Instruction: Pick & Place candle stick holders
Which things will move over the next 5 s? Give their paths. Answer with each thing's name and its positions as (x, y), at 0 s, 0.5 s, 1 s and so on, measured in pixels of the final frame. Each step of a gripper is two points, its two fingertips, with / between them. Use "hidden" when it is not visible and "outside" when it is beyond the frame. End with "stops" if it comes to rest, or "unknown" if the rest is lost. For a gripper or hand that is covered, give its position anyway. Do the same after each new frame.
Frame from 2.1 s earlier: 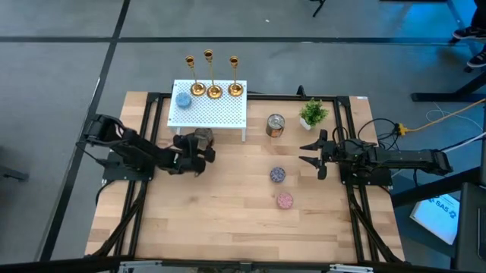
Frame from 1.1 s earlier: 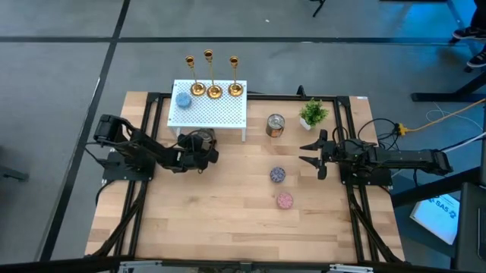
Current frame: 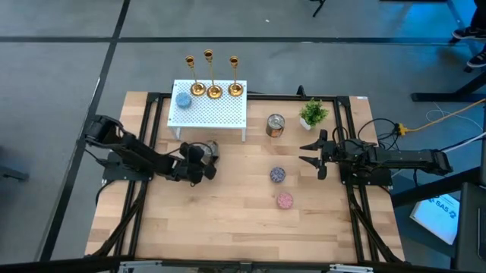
tall gray metal can: (209, 152) (203, 153) (196, 152) (182, 133) (177, 123) (173, 114) (179, 110) stops
robot's left gripper: (207, 147)/(218, 157) (202, 151)/(212, 163) (195, 143)/(203, 158) (179, 126)/(191, 138) (172, 116)/(185, 127) (167, 110)/(184, 117) (173, 108)/(189, 114) (171, 106)/(188, 111) (171, 106)/(190, 111) (170, 105)/(189, 111) (171, 98)/(190, 105)

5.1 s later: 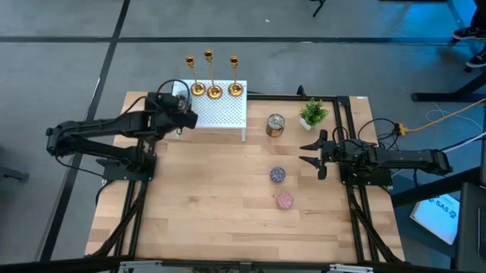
dark blue patterned candle tin: (277, 174) (277, 174) (277, 174) (277, 174) (277, 174) (277, 174) (277, 174) (277, 173) (278, 158) (265, 138) (243, 121)
robot's left gripper: (171, 96)/(191, 104) (182, 95)/(199, 108) (216, 113)/(225, 134) (256, 146)/(255, 167) (284, 162)/(277, 181) (284, 162)/(280, 180) (283, 166)/(278, 184) (281, 168)/(277, 180) (281, 151)/(278, 165) (269, 133)/(268, 148) (239, 112)/(244, 126)

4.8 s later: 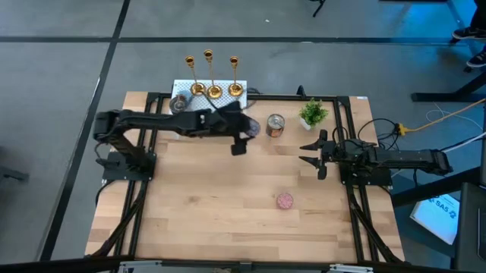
dark blue patterned candle tin: (251, 127) (232, 111) (230, 108) (229, 107) (229, 106) (228, 105) hidden hidden hidden hidden (206, 104)
robot's left gripper: (252, 120)/(254, 135) (230, 105)/(237, 117) (226, 100)/(234, 112) (227, 99)/(235, 112) (229, 98)/(237, 111) (231, 92)/(240, 105) (236, 103)/(236, 103) (235, 102)/(235, 102) (231, 101)/(231, 101) (229, 111)/(229, 111) (247, 153)/(247, 153)

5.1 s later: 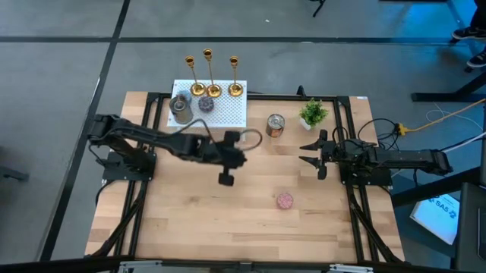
robot's left gripper: (246, 159)/(246, 159) (215, 172)/(215, 172) (195, 168)/(195, 168) (189, 164)/(189, 164) (190, 167)/(190, 167) stops

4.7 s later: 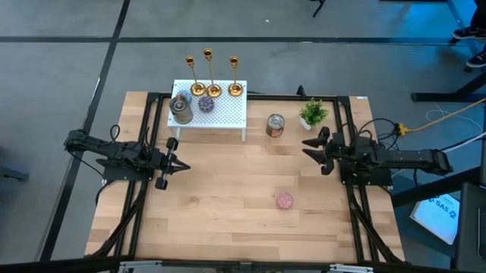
pink patterned candle tin: (285, 200) (285, 200) (285, 200) (285, 200) (285, 200) (285, 200) (284, 197) (282, 190) (273, 179) (261, 163) (251, 131)
robot's right gripper: (303, 150)/(302, 142) (294, 152)/(294, 142) (276, 170)/(275, 156) (280, 191)/(277, 177) (288, 203)/(285, 187) (291, 209)/(287, 189) (288, 213)/(284, 194) (281, 201)/(281, 187) (272, 187)/(275, 175) (260, 178)/(261, 165) (246, 134)/(251, 122)

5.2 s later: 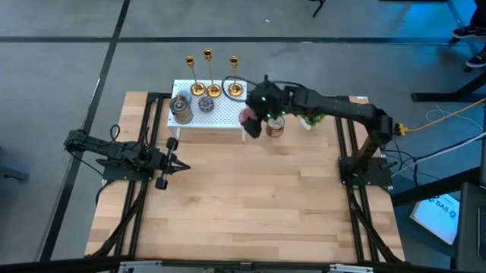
pink patterned candle tin: (248, 117) (229, 105) (228, 105) (227, 105) (226, 105) (226, 105) stops
robot's right gripper: (242, 124)/(249, 112) (224, 111)/(230, 100) (222, 111)/(229, 99) (221, 112)/(229, 98) (223, 111)/(231, 95) (234, 116)/(236, 110) (231, 108)/(231, 108) (229, 116)/(229, 116) (248, 129)/(248, 129) (256, 136)/(256, 136) (264, 139)/(264, 136)

